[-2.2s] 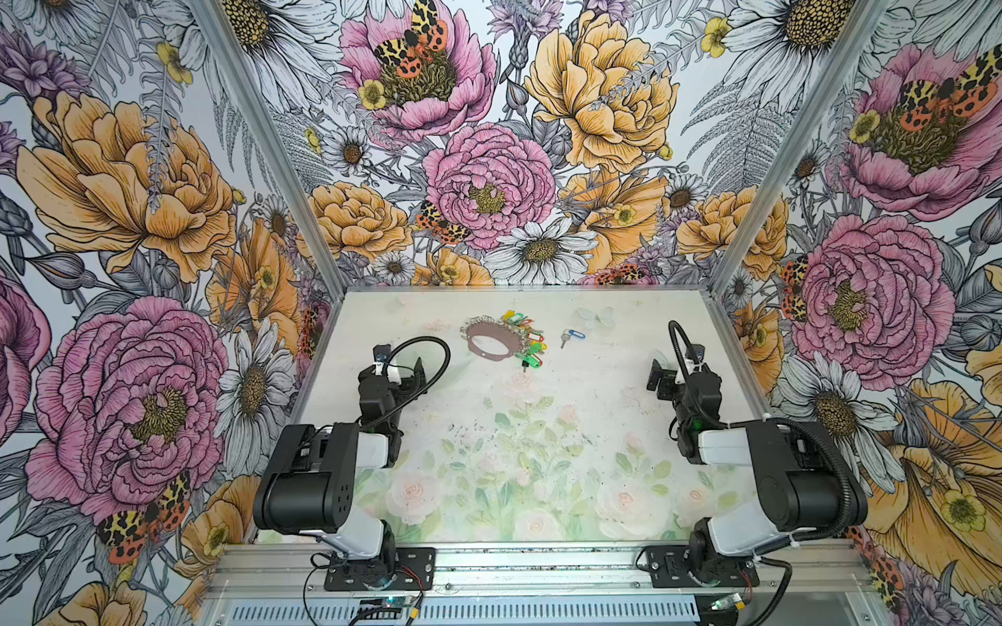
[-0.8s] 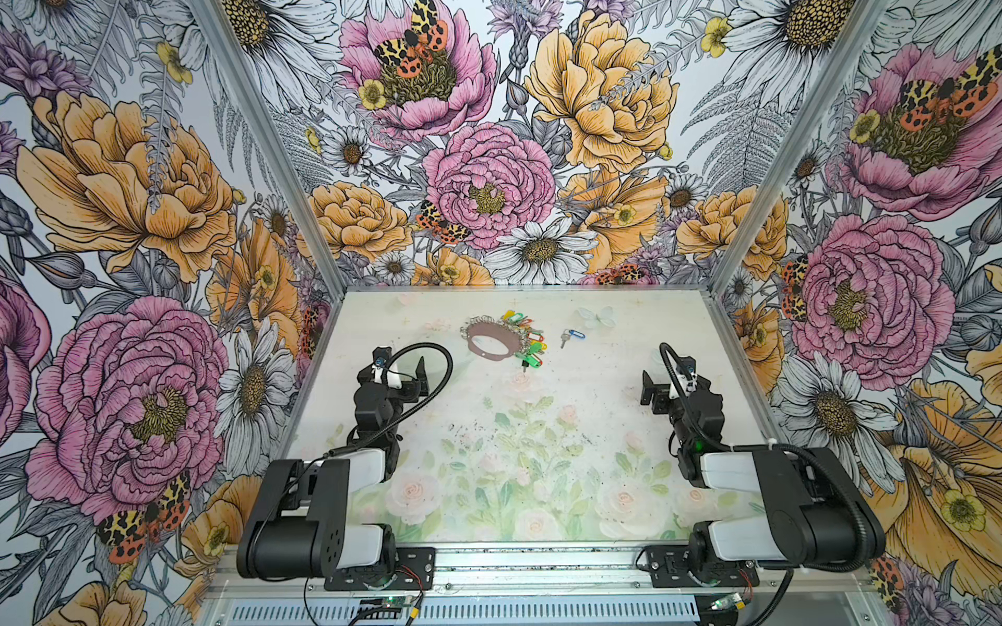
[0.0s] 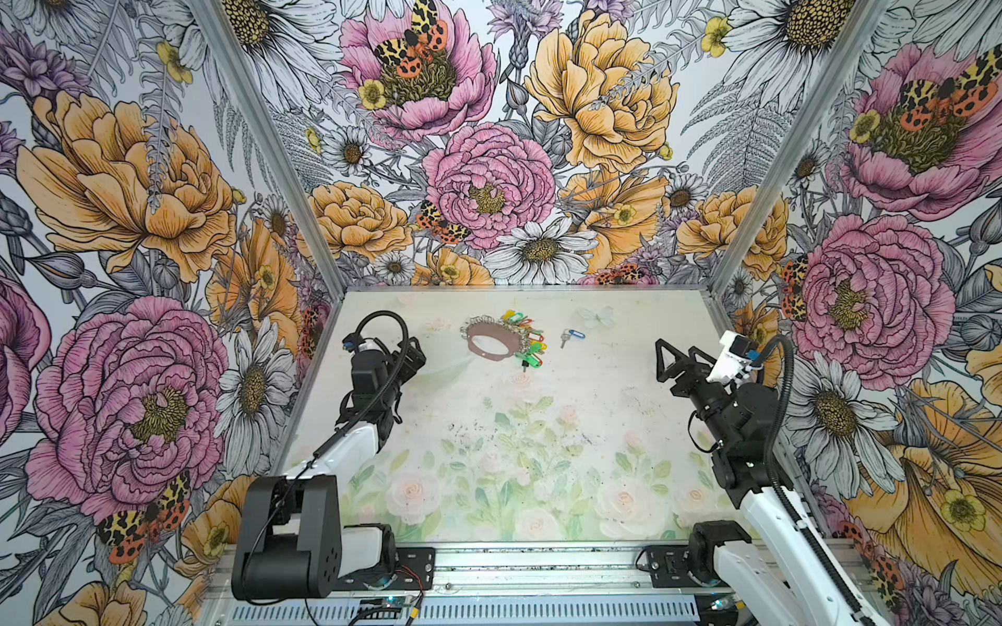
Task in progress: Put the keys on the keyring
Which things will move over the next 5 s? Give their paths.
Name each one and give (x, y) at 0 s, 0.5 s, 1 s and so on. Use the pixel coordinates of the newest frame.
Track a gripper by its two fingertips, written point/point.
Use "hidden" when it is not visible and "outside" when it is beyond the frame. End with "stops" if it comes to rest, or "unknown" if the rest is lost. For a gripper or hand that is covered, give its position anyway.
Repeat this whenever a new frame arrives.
large metal keyring with colored key tags: (501, 338) (501, 338) (501, 338) (501, 345) (498, 381) (496, 416) (491, 420) (486, 423) (484, 424) stops
robot's left gripper: (389, 362)/(415, 341) (479, 336)/(510, 325) (502, 341)/(532, 332) (511, 359)/(543, 351) (500, 417)/(536, 417) (454, 409)/(488, 396) (461, 413)/(482, 400) (475, 398)/(494, 386) (465, 399)/(483, 388) (453, 413)/(472, 402) (455, 417)/(474, 406)
robot's right gripper: (659, 341)/(689, 349) (635, 367)/(664, 381) (635, 370)/(665, 384) (643, 368)/(674, 384) (609, 364)/(642, 376) (529, 374)/(561, 375) (507, 400)/(529, 398) (503, 436)/(522, 431) (511, 410)/(528, 405) (491, 380)/(507, 377) (489, 390)/(501, 388)

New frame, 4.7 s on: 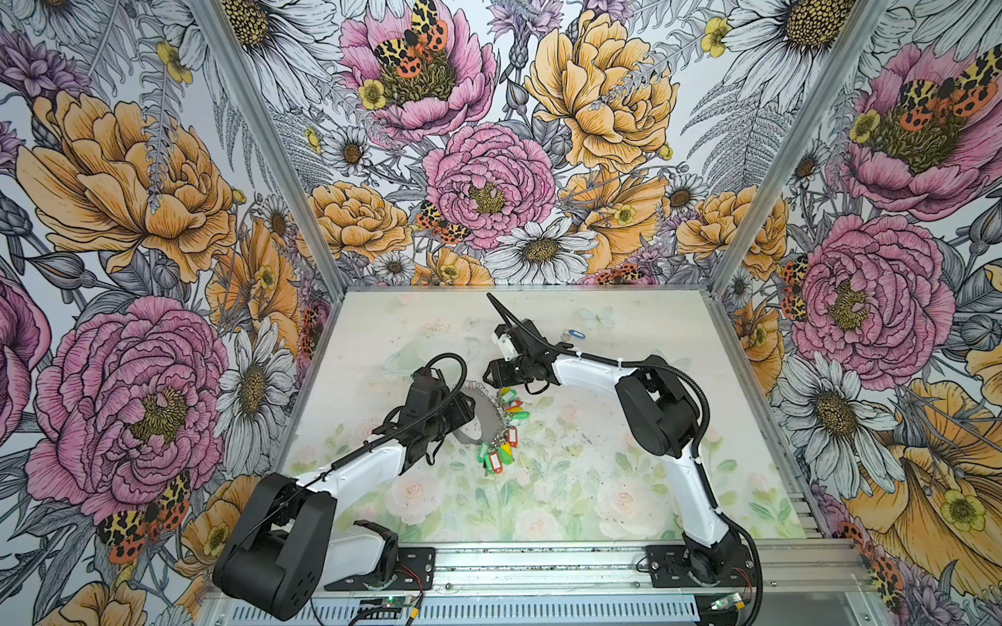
large metal keyring with colored key tags: (484, 424) (479, 435) (474, 446) (470, 457) stops
robot's left gripper: (454, 413)/(473, 402) (459, 414)/(477, 404) (470, 411)/(484, 403) (458, 414)/(473, 407) (447, 422)/(462, 415) (445, 429)/(461, 421) (450, 434)/(466, 426) stops
robot's right gripper: (484, 378)/(499, 376) (500, 408)/(510, 405) (489, 454)/(498, 450) (490, 431)/(498, 427) (484, 447)/(492, 441) (484, 440)/(490, 436) (488, 429)/(497, 424) (485, 424)/(496, 419) (481, 428)/(489, 423) stops

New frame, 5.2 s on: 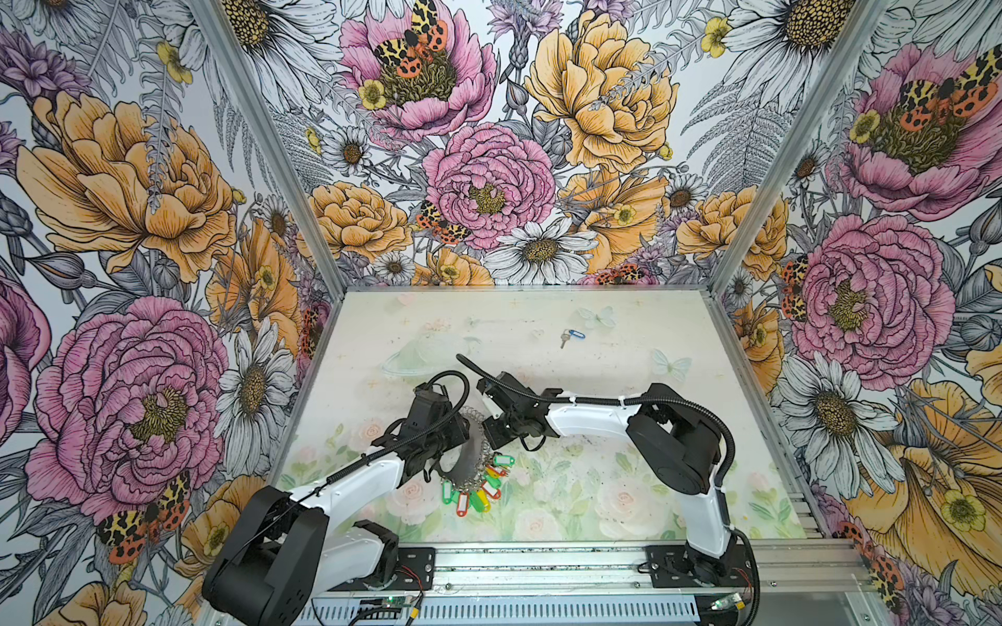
large metal keyring with colored key tags: (471, 455) (476, 451) (492, 439) (501, 437) (502, 443) stops
robot's left gripper: (452, 431)/(467, 424) (458, 418)/(474, 413) (491, 406)/(504, 412) (511, 419)/(517, 424) (518, 412)/(523, 416) (515, 405)/(521, 407) (509, 406)/(516, 407) (504, 420)/(511, 421) (502, 416)/(510, 418) (498, 414)/(506, 416) (489, 413)/(497, 414)
robot's right gripper: (486, 434)/(488, 433) (495, 424)/(495, 424) (520, 413)/(521, 413) (530, 430)/(530, 429) (527, 430)/(527, 430) (530, 428)/(530, 428) (533, 432)/(533, 431) stops

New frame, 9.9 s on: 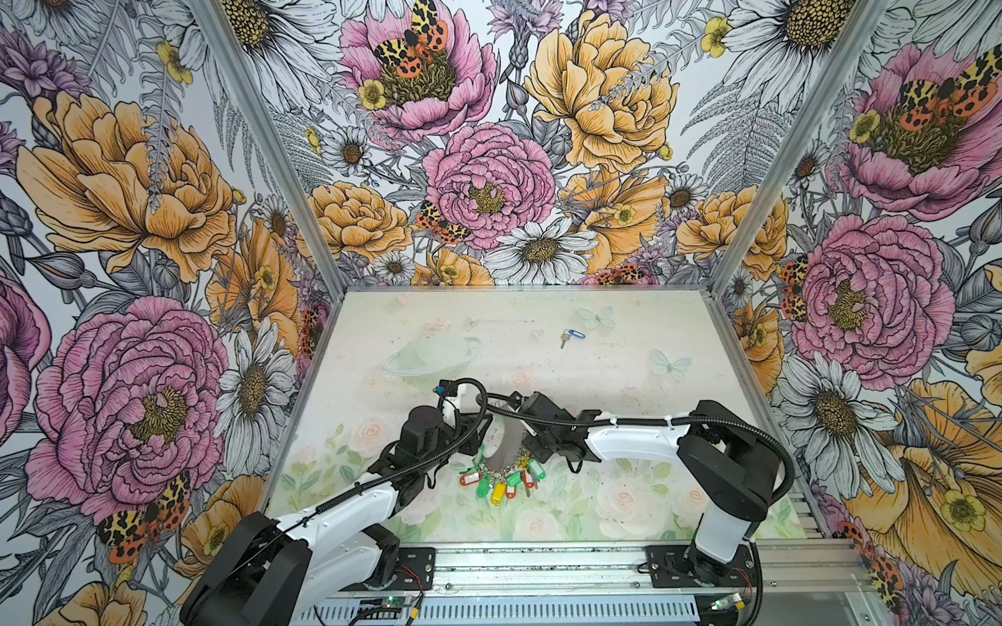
robot's left gripper: (482, 415)/(491, 417) (481, 415)/(490, 417) (481, 415)/(490, 417) (481, 415)/(490, 417) (481, 415)/(490, 417) (483, 421)/(492, 422) (492, 416)/(500, 415) (494, 423)/(501, 422) (497, 422)/(503, 421) stops

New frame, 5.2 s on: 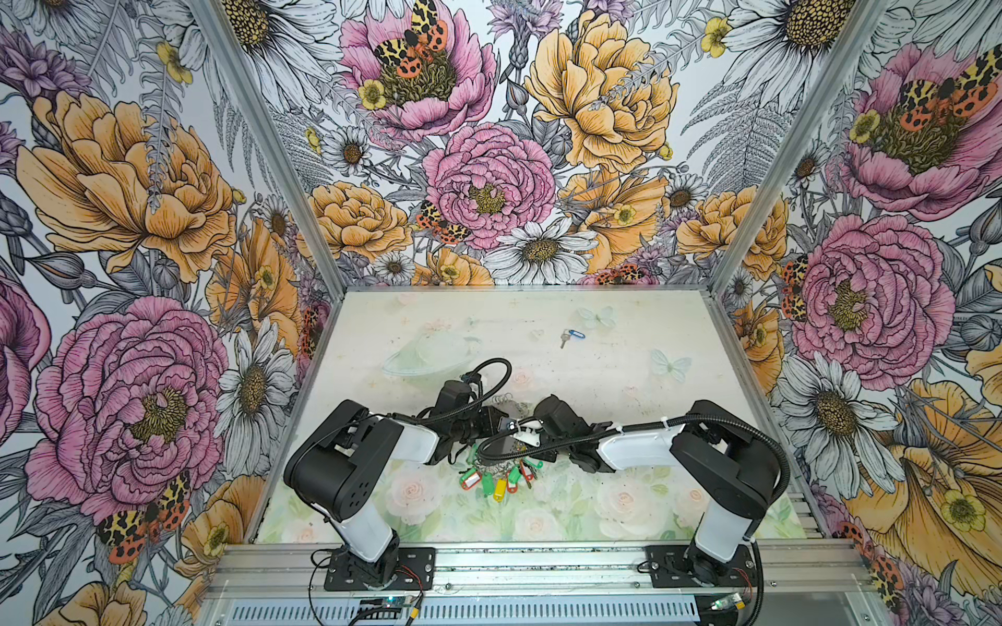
large metal keyring with colored key tags: (503, 441) (503, 436) (503, 433) (504, 431) (508, 427) (509, 426) (511, 427) (513, 423) (517, 418) (523, 413) (521, 408)
robot's left gripper: (503, 419)/(509, 418) (502, 419)/(508, 418) (501, 417)/(506, 417) (508, 417)/(516, 419) (505, 418)/(520, 425) (505, 421)/(520, 430) (509, 423)/(524, 432) (507, 428)/(526, 441) (514, 426)/(523, 432) (516, 422)/(527, 429) (522, 422)/(524, 423)
robot's right gripper: (523, 434)/(525, 427) (531, 426)/(531, 426) (531, 421)/(531, 421) (532, 416)/(533, 416) (531, 411)/(531, 411) (532, 410)/(532, 410) (534, 413)/(535, 413) (534, 406)/(534, 405) (537, 407)/(537, 406) stops

